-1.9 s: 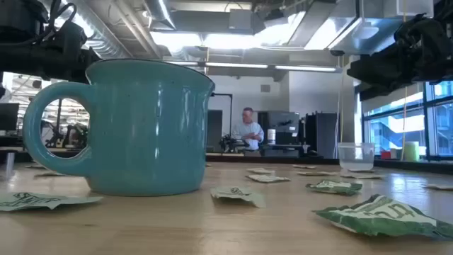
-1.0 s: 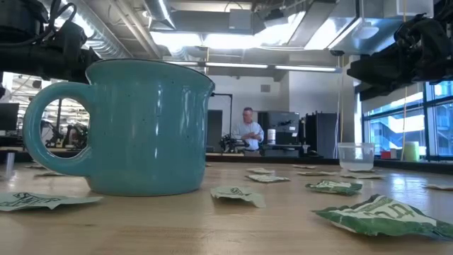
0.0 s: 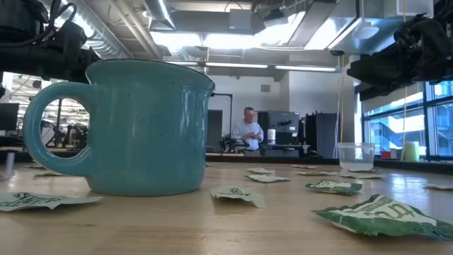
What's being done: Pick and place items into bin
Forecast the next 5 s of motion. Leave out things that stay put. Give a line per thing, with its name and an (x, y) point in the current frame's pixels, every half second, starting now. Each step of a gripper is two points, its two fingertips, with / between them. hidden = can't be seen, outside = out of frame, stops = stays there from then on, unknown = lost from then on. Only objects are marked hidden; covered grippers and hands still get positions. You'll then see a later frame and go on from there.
pale green sweetener packet: (361, 171) (361, 171) (361, 171) (361, 171) (361, 171) (361, 171) (361, 171) (362, 167) (360, 160) (357, 153) (355, 146)
robot's right gripper: (350, 67)/(347, 73) (350, 67)/(347, 73) (350, 67)/(347, 73) (349, 74)/(346, 80) (360, 121)/(363, 123) (375, 160)/(380, 159) (370, 176)/(375, 174) (371, 170)/(372, 170) (350, 124)/(350, 124) (359, 129)/(360, 129) (362, 145)/(362, 145)

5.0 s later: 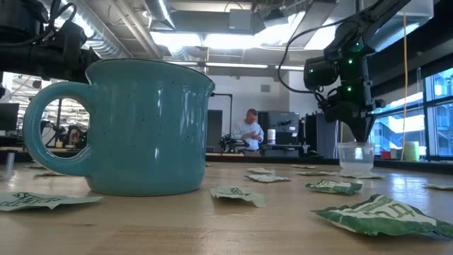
pale green sweetener packet: (355, 146) (356, 154) (357, 163) stops
pale green sweetener packet: (304, 166) (304, 166) (304, 166) (304, 166) (303, 166) (303, 164) (319, 141) (343, 127) (351, 140) (355, 158) (356, 162)
robot's right gripper: (362, 145)/(362, 145) (361, 146)/(362, 145) (340, 134)/(344, 132) (313, 147)/(317, 146) (315, 171)/(318, 169) (314, 170)/(314, 170) (324, 150)/(324, 150) (357, 128)/(357, 128) (363, 145)/(363, 144) (366, 140)/(367, 138) (348, 129)/(347, 129)

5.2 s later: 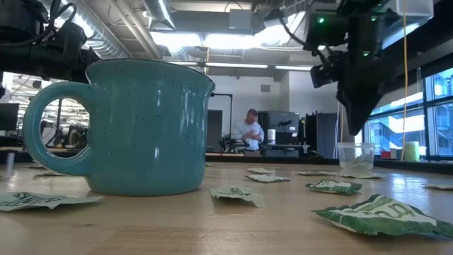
pale green sweetener packet: (362, 176) (362, 176) (362, 176) (366, 173) (361, 151) (354, 125) (353, 127) (355, 148) (355, 158) stops
robot's right gripper: (356, 135)/(354, 135) (377, 142)/(370, 144) (387, 166)/(379, 165) (390, 181)/(383, 179) (370, 150)/(370, 150) (359, 108)/(360, 108) (364, 134)/(364, 134) (359, 144)/(361, 143) (350, 108)/(351, 113) (430, 120)/(419, 126) outside

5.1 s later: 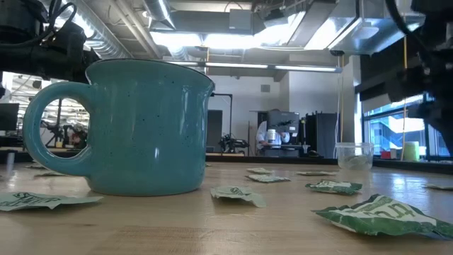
pale green sweetener packet: (442, 187) (446, 185) (412, 160) (368, 129) (354, 135) (356, 152) (356, 157) stops
pale green sweetener packet: (317, 174) (317, 174) (317, 174) (317, 174) (317, 174) (317, 174) (317, 174) (317, 174) (317, 168) (316, 155) (331, 150)
robot's right gripper: outside outside (399, 118)/(399, 118) (364, 110)/(364, 109) (359, 138)/(360, 138) (362, 146)/(363, 145) (335, 117)/(337, 119) (320, 136)/(315, 136) (327, 176)/(321, 174) (325, 155)/(325, 155) (361, 110)/(361, 110)

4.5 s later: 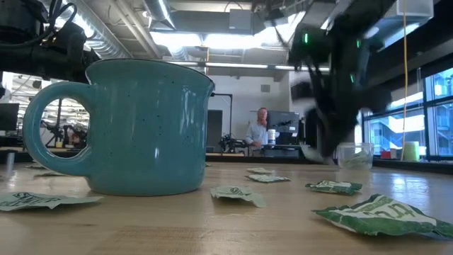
pale green sweetener packet: (316, 155) (331, 150) (345, 144) (352, 149) (354, 157) stops
pale green sweetener packet: (260, 171) (260, 171) (260, 171) (260, 171) (260, 171) (260, 171) (260, 171) (260, 170) (273, 170) (321, 110) (352, 123)
robot's right gripper: (325, 155)/(325, 155) (361, 110)/(361, 110) (366, 134)/(366, 134) (363, 144)/(364, 144) (357, 133)/(360, 130) (294, 109)/(293, 110) (266, 153)/(264, 151) (269, 178)/(268, 176) (276, 170)/(276, 170) (336, 101)/(336, 101) (355, 125)/(355, 125)

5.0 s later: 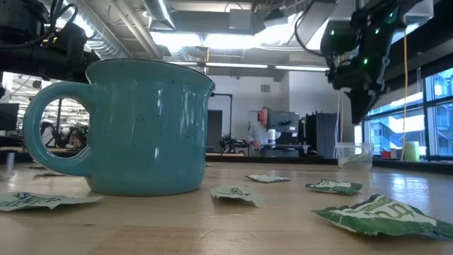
pale green sweetener packet: (352, 123) (354, 140) (356, 153) (357, 154) hidden hidden hidden (357, 154) stops
dark green and white packet: (334, 187) (334, 187) (334, 187) (334, 187) (334, 187) (332, 182) (330, 157) (335, 87) (354, 111) (354, 133) (354, 146)
robot's right gripper: (355, 125)/(355, 125) (357, 143)/(357, 143) (346, 135)/(349, 134) (313, 104)/(309, 106) (332, 124)/(317, 125) (345, 189)/(332, 186) (344, 176)/(343, 176) (349, 86)/(349, 86) (364, 119)/(364, 119) (362, 141)/(362, 141) (363, 141)/(364, 139)

